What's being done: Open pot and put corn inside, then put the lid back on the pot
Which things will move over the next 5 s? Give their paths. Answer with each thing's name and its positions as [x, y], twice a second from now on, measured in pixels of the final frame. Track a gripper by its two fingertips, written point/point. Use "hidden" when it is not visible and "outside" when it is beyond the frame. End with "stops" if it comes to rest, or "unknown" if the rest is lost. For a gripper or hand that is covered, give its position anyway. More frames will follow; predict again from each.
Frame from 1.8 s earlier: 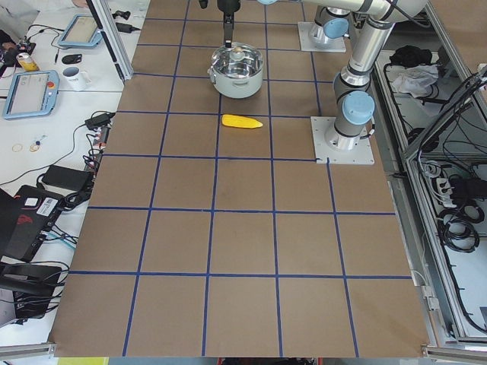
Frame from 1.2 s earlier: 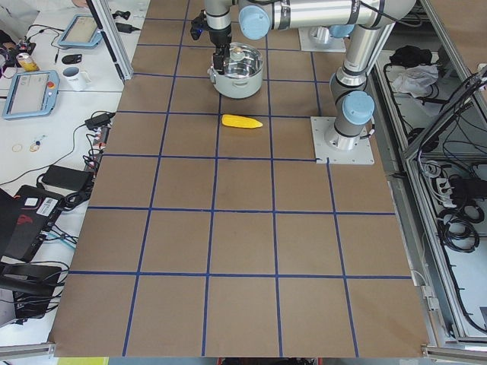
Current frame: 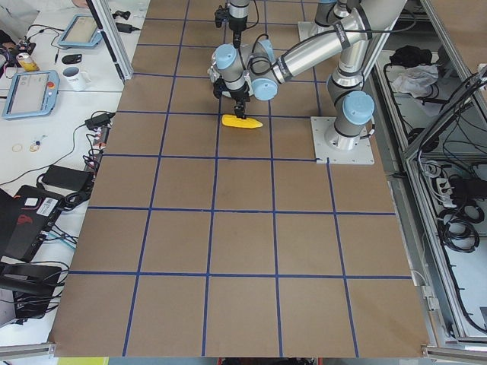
yellow corn cob: [241, 122] [241, 122] [241, 121] [242, 118] [242, 116] [237, 93] [233, 69] [236, 64] [238, 59] [239, 61] [238, 66]
glass pot lid: [237, 59] [237, 59] [236, 53] [231, 31] [226, 9] hidden hidden hidden hidden hidden hidden
left gripper: [240, 119]/[241, 111] [238, 124]/[239, 115] [236, 127]/[237, 117] [237, 124]/[238, 115] [238, 121]/[239, 113] [236, 98]/[236, 91] [234, 75]/[234, 67] [236, 70]/[236, 62] [237, 65]/[237, 57] [236, 65]/[236, 58] [234, 68]/[234, 61]

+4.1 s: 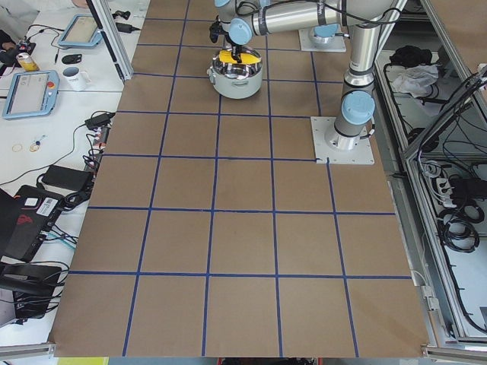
yellow corn cob: [239, 58] [238, 63] [238, 68] [237, 72] stops
glass pot lid: hidden hidden hidden hidden hidden [232, 37] [233, 44] [235, 54] [236, 58] stops
left gripper: [237, 63]/[237, 56] [235, 66]/[235, 59] [233, 69]/[233, 62] [229, 68]/[229, 61] [222, 56]/[223, 48] [214, 44]/[216, 36] [212, 41]/[214, 32] [213, 42]/[215, 34] [214, 48]/[215, 40] [214, 55]/[215, 46] [215, 56]/[216, 48]
right gripper: outside outside outside outside outside [230, 33]/[231, 29] [231, 40]/[231, 35] [232, 51]/[232, 45] [233, 55]/[234, 49] stops

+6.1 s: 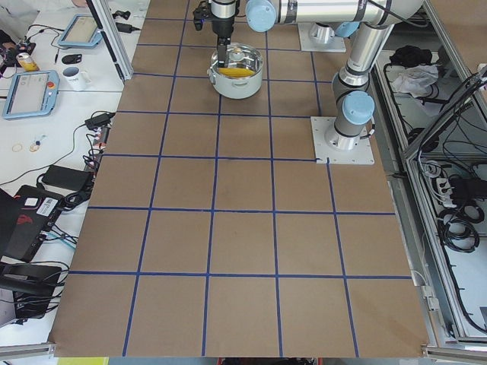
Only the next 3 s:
left gripper: [221, 68]/[222, 59] [224, 68]/[224, 59] [226, 68]/[227, 59] [228, 66]/[228, 56] [230, 63]/[230, 54] stops

